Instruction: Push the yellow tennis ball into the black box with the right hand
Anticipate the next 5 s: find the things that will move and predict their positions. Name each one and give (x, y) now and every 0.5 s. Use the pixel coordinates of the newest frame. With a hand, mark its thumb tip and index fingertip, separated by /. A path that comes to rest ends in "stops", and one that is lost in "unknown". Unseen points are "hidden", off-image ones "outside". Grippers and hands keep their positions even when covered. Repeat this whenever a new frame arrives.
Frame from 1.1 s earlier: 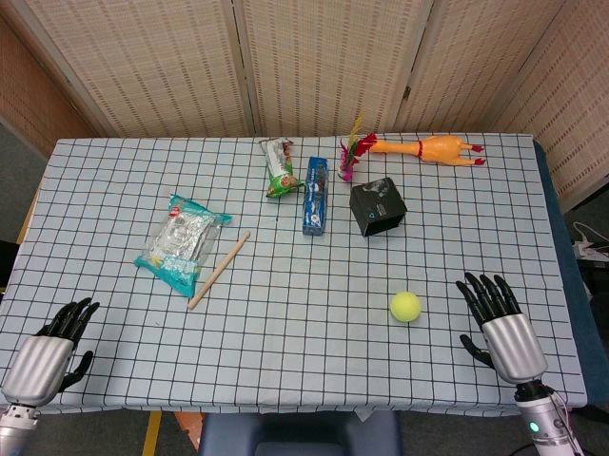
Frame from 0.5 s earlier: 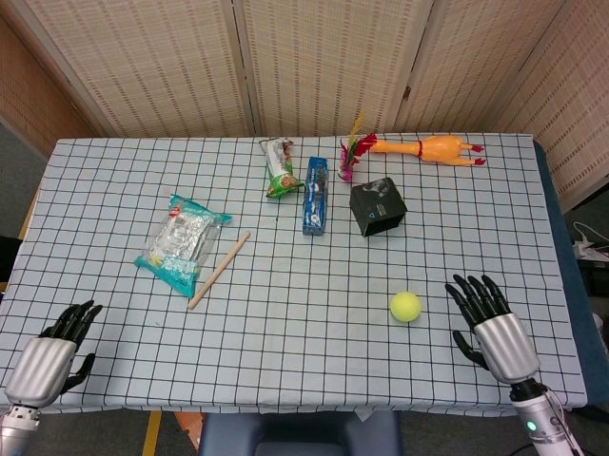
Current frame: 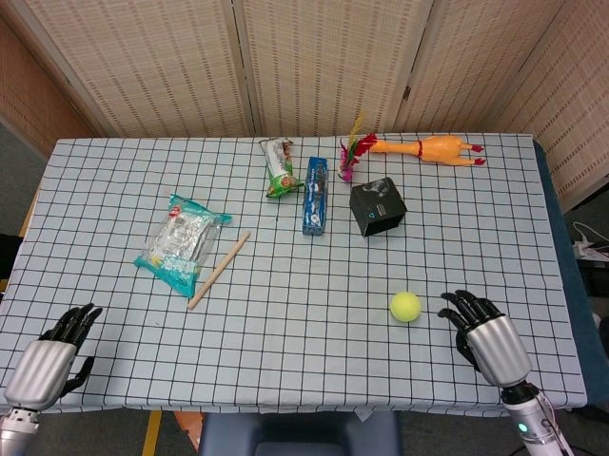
yellow tennis ball: (405, 307) (405, 307) (405, 307) (406, 303) (406, 298) (407, 279) (408, 276) (408, 272) (403, 263) (396, 253) (391, 245)
right robot hand: (460, 335)/(439, 313) (440, 344)/(434, 341) (426, 347)/(422, 344) (418, 340)/(413, 336) (408, 330)/(404, 325) (409, 318)/(405, 313) (414, 303)/(410, 298) (417, 297)/(413, 292) (413, 289)/(409, 284) (406, 280)/(403, 275) (399, 271)/(396, 265)

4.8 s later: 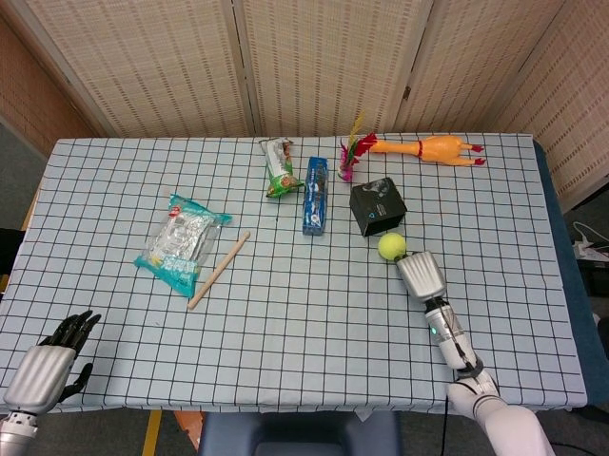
yellow tennis ball: (392, 247) (390, 242) (389, 242) (390, 242) (390, 237) (385, 226) hidden hidden hidden hidden hidden
right robot hand: (401, 274)/(399, 268) (396, 267)/(393, 261) (394, 264)/(391, 258) (392, 264)/(389, 259) (391, 264)/(388, 255) (390, 271)/(383, 246) (386, 267)/(374, 230) (385, 267)/(371, 227) (385, 279)/(369, 231) (409, 291)/(400, 243) (456, 301)/(457, 244)

